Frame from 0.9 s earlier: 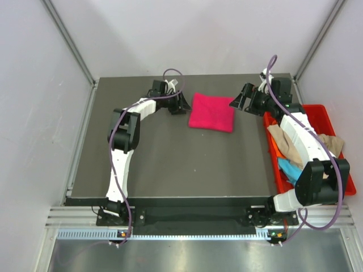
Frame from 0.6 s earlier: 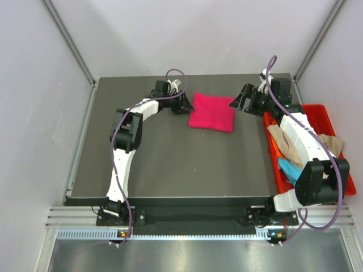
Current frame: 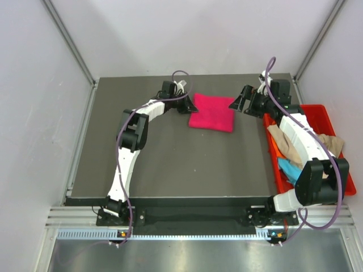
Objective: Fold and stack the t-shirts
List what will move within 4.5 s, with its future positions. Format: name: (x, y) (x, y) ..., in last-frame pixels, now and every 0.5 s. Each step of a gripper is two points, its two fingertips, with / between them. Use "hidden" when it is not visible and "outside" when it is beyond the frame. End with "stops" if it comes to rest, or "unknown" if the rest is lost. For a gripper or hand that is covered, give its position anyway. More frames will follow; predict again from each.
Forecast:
folded pink t-shirt: (212, 112) (203, 109) (176, 103) (139, 99) (118, 97) (113, 95) stops
robot's left gripper: (198, 112)/(198, 111) (194, 110)/(194, 110) (161, 104)/(161, 104) (122, 102)/(122, 102) (101, 101)/(101, 101) (94, 94)/(98, 94) (90, 92)/(100, 90) (153, 102)/(162, 102) (152, 120)/(166, 122) (151, 121)/(165, 122)
robot's right gripper: (229, 107)/(243, 111) (229, 110)/(243, 115) (228, 113)/(242, 116) (226, 115)/(239, 119) (225, 114)/(237, 117) (224, 113)/(236, 117) (226, 116)/(239, 120) (236, 117)/(252, 122) (243, 115)/(260, 118) (245, 122)/(262, 125)

